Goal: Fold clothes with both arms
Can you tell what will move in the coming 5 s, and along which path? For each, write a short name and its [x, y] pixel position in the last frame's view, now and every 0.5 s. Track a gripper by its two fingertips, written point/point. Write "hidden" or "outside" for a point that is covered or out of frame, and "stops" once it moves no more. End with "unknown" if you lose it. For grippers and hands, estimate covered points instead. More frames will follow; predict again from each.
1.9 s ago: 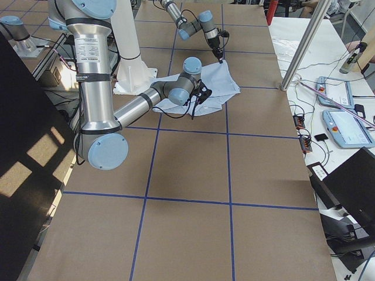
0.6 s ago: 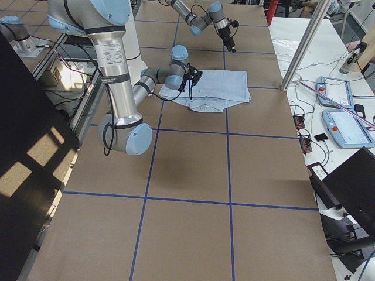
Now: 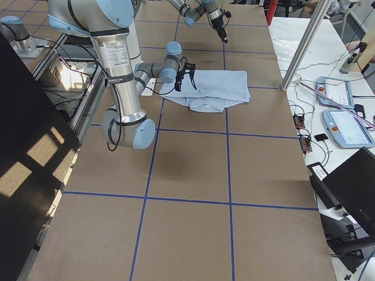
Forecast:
robot's right gripper: [180, 81]/[179, 91] [173, 86]/[177, 93] [171, 88]/[176, 92] [171, 89]/[177, 93] [172, 89]/[177, 93] [172, 91]/[178, 95] [175, 96]/[181, 100] [173, 102]/[179, 106] [175, 95]/[181, 99] [177, 89]/[183, 93] [176, 90]/[182, 94]

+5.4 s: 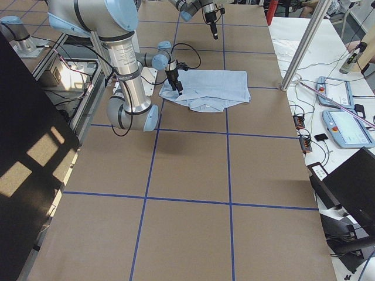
robot's right gripper: [175, 91]/[181, 96] [175, 93]/[181, 97] [174, 98]/[180, 103] [173, 106]/[179, 110] [174, 106]/[180, 111] [183, 97]/[189, 103] [184, 90]/[185, 98] [180, 85]/[173, 94] [179, 88]/[168, 93] [178, 90]/[166, 94] [175, 91]/[163, 94]

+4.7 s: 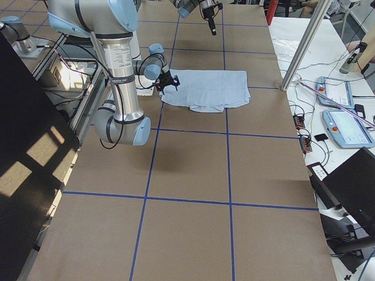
robot's left gripper: [214, 35]/[215, 36] [214, 35]/[215, 35] [215, 35]/[216, 35] [215, 34]/[216, 35] [216, 34]/[217, 35] [216, 34]/[216, 35] [216, 34]/[217, 34] [213, 36]/[215, 35] [194, 51]/[198, 50] [175, 60]/[181, 62] [165, 66]/[171, 68]
robot's right gripper: [176, 91]/[165, 95] [174, 91]/[162, 94] [170, 92]/[157, 95] [167, 93]/[155, 95] [167, 95]/[155, 97] [166, 95]/[157, 96] [163, 93]/[163, 93] stops

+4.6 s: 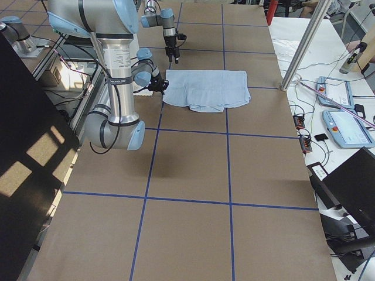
light blue shirt: [206, 90] [206, 90] [206, 90] [206, 90] [206, 90] [208, 89] [212, 89] [216, 89] [220, 89] [223, 90] [226, 90]
robot's left gripper: [173, 62]/[178, 63] [165, 67]/[170, 69] [165, 69]/[170, 71] [166, 70]/[170, 72] [169, 72]/[169, 72] [175, 67]/[175, 67] [190, 61]/[190, 61] [206, 56]/[206, 56] [218, 57]/[218, 57] [228, 62]/[229, 62] [241, 65]/[241, 65]
robot's right gripper: [163, 94]/[163, 94] [163, 93]/[163, 93] [163, 94]/[163, 94] [163, 93]/[163, 93] [163, 93]/[163, 93] [169, 90]/[169, 90] [178, 83]/[178, 83] [195, 81]/[195, 81] [217, 80]/[217, 80] [238, 80]/[238, 80] [242, 90]/[242, 90]

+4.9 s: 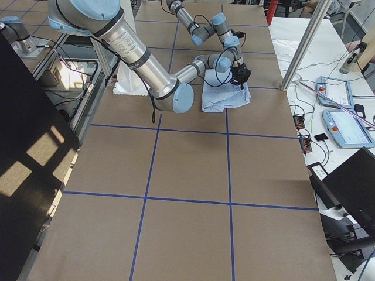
robot's left gripper: [237, 65]/[237, 65] [245, 64]/[245, 64] [247, 66]/[247, 66] [248, 67]/[249, 67] [250, 61]/[254, 62] [239, 50]/[242, 51] [230, 39]/[231, 40] [225, 22]/[224, 25] [224, 1]/[220, 7] outside outside
robot's right gripper: [242, 87]/[242, 87] [243, 92]/[243, 92] [245, 93]/[245, 93] [249, 92]/[244, 95] [252, 92]/[240, 100] [245, 98]/[236, 108] [237, 107]/[232, 119] [226, 121]/[225, 136] [219, 136]/[221, 152] [209, 143]/[210, 161] [206, 144]/[207, 162]

